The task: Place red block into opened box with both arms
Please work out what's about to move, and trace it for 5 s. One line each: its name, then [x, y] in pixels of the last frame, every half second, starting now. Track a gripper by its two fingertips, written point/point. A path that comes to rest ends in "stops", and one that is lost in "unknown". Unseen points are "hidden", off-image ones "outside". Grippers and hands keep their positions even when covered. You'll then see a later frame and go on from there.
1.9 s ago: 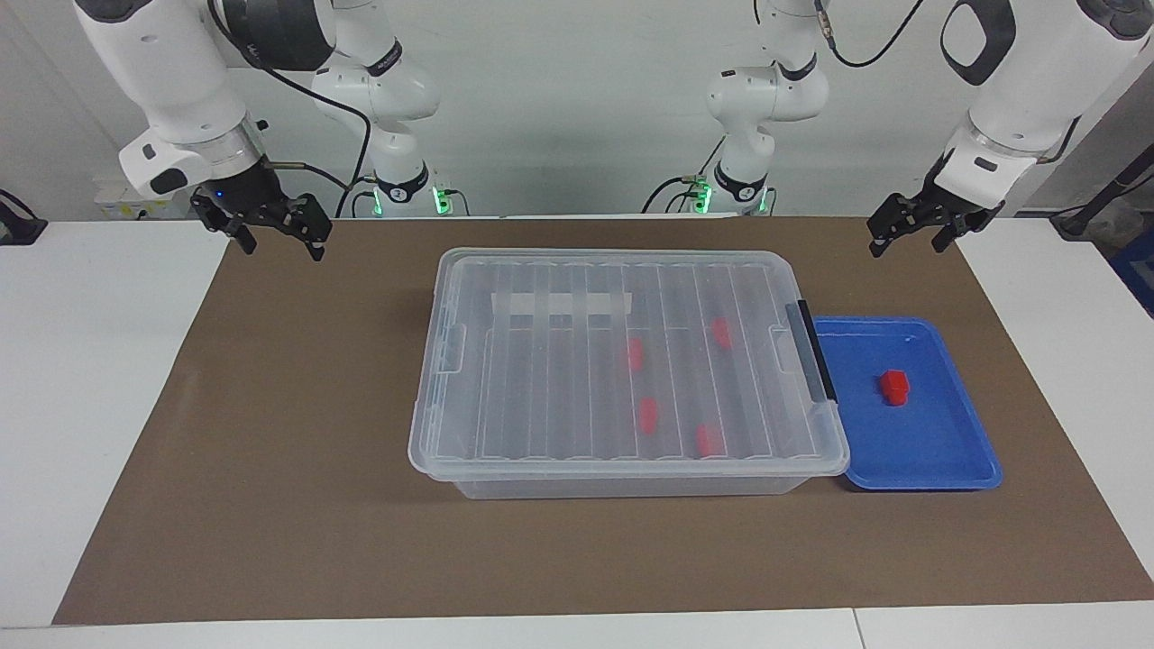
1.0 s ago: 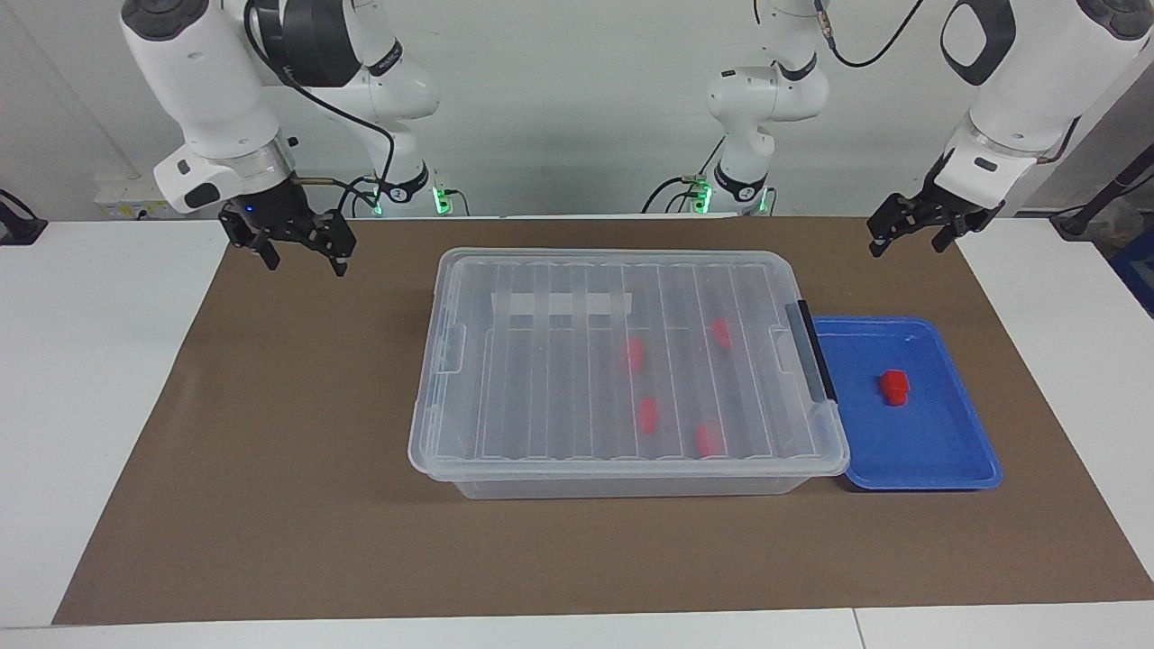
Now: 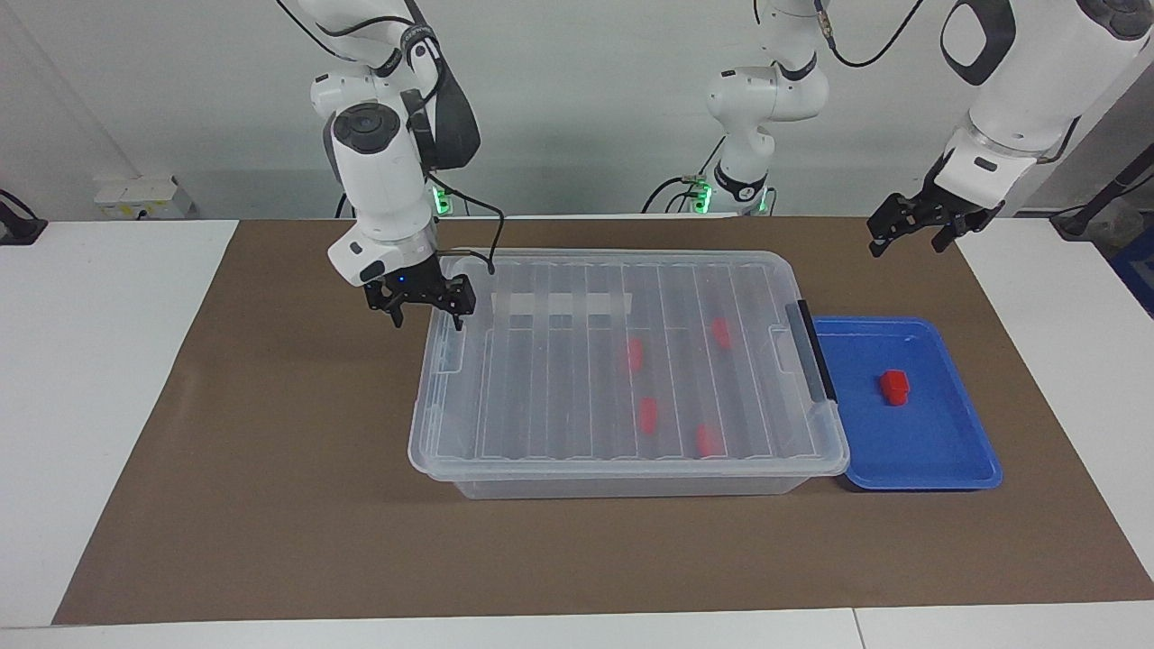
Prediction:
clear plastic lid: [624, 353] [622, 353] [585, 352] [514, 347] [489, 344] stops
robot's left gripper: [878, 252]/[936, 247] [878, 252]/[936, 247] [878, 252]/[936, 247] [878, 252]/[936, 247] [878, 252]/[936, 247] [878, 252]/[936, 247] [878, 252]/[936, 247] [880, 250]/[938, 245] [910, 295]/[971, 290] [901, 372]/[955, 372] [879, 375]/[930, 378]
robot's right gripper: [400, 321]/[455, 324] [395, 320]/[450, 324] [366, 321]/[421, 325] [287, 323]/[344, 321] [263, 326]/[321, 320] [261, 328]/[320, 322] [257, 304]/[318, 309] [266, 276]/[330, 286] [242, 255]/[306, 266] [224, 246]/[290, 256] [234, 246]/[299, 255]

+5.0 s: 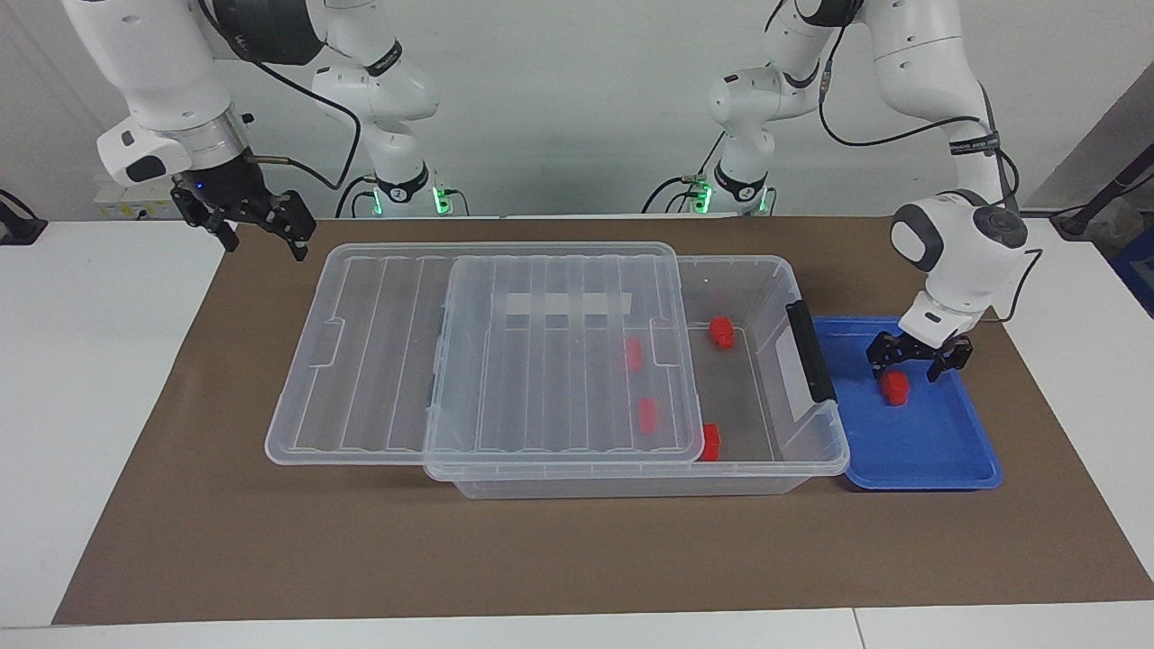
red block: [894, 388] [894, 388] [894, 388] [896, 388] [896, 388] [873, 356] [819, 341] [732, 366] [728, 366] [703, 379] [703, 391]
robot's left gripper: [879, 376]/[930, 379] [881, 381]/[924, 383] [882, 382]/[923, 384] [887, 386]/[915, 388] [889, 387]/[908, 388] [916, 332]/[934, 331] [803, 339]/[816, 331] [719, 369]/[733, 362] [721, 368]/[738, 364] [688, 383]/[704, 381] [691, 392]/[708, 390]
robot's right gripper: [234, 246]/[299, 255] [237, 247]/[301, 256] [236, 247]/[301, 256] [236, 246]/[301, 255] [236, 246]/[301, 255] [236, 246]/[301, 255] [236, 246]/[301, 255] [236, 258]/[291, 266] [253, 282]/[259, 283] [245, 301]/[246, 302] [252, 309]/[252, 309]

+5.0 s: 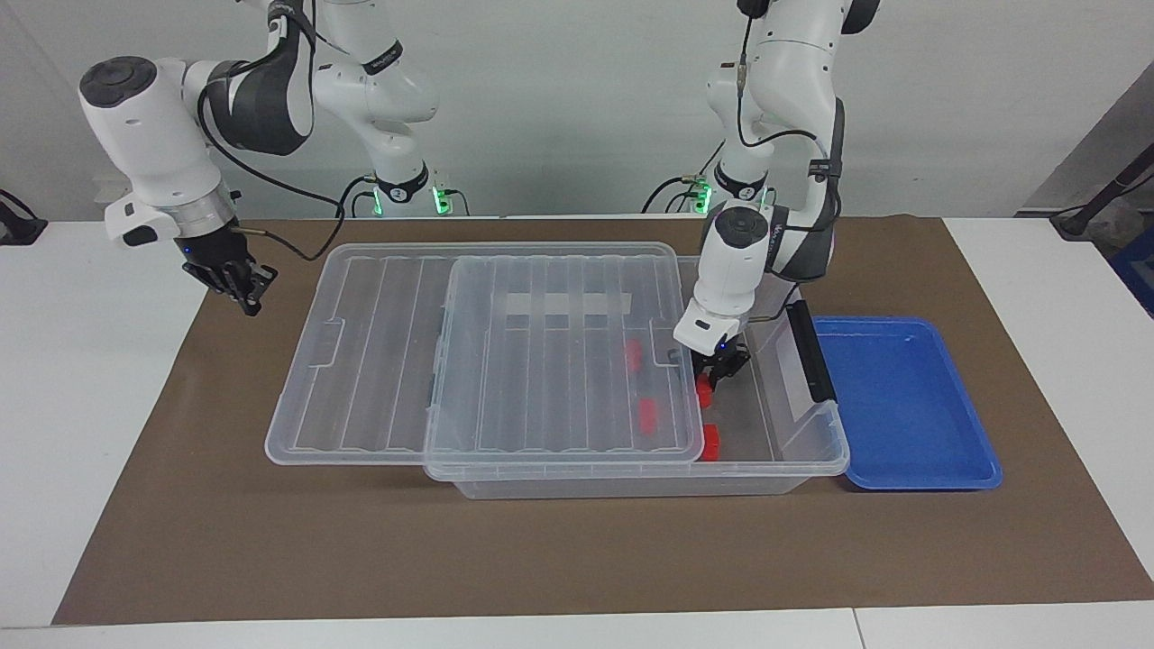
clear plastic lid: [490, 344] [490, 344] [490, 344] [490, 344] [490, 344] [503, 346] [552, 350] [594, 352] [615, 353] stops
robot's left gripper: [691, 392]/[708, 390] [692, 390]/[720, 387] [736, 331]/[789, 320] [845, 292]/[906, 289] [878, 294]/[937, 298] [882, 289]/[944, 293] [888, 247]/[958, 254] [854, 239]/[924, 249] [841, 234]/[908, 236] stops
robot's right gripper: [252, 309]/[252, 309] [253, 309]/[254, 309] [258, 321]/[258, 321] [264, 335]/[265, 335] [287, 337]/[288, 337] [328, 336]/[328, 336] [380, 331]/[381, 331] [404, 327]/[404, 327] [423, 322]/[424, 322] [414, 322]/[415, 322] [328, 311]/[334, 311]

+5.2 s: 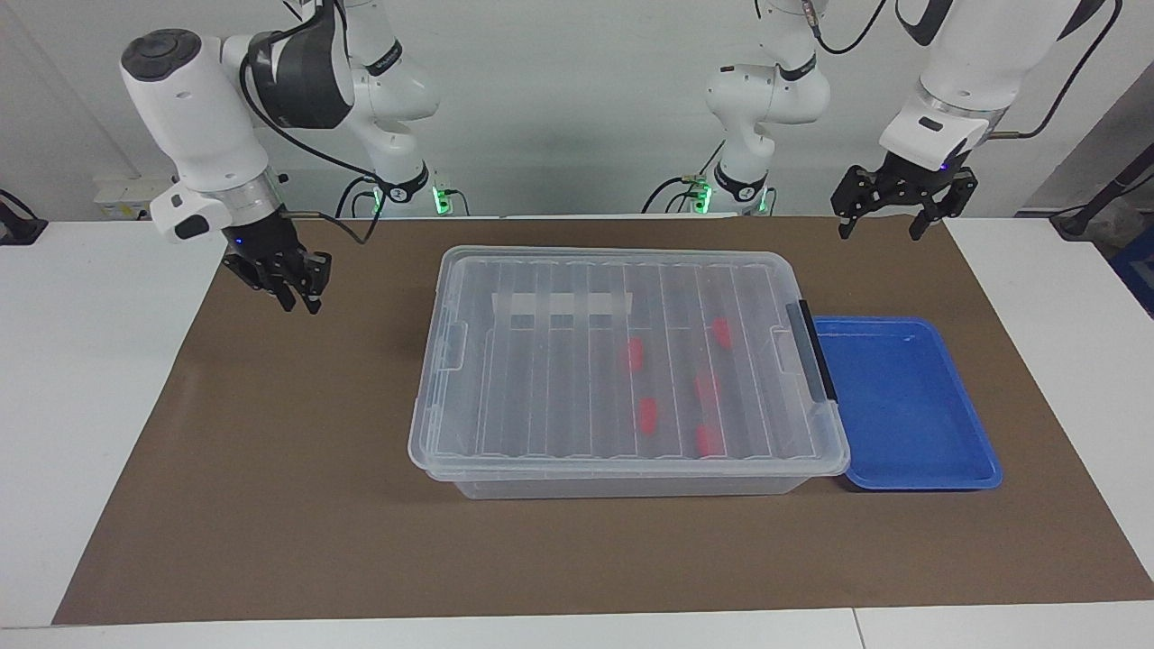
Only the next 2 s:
robot's right gripper: [293, 306]/[314, 308] [235, 253]/[300, 261] [272, 240]/[334, 252] [241, 243]/[305, 252] [232, 243]/[298, 252]

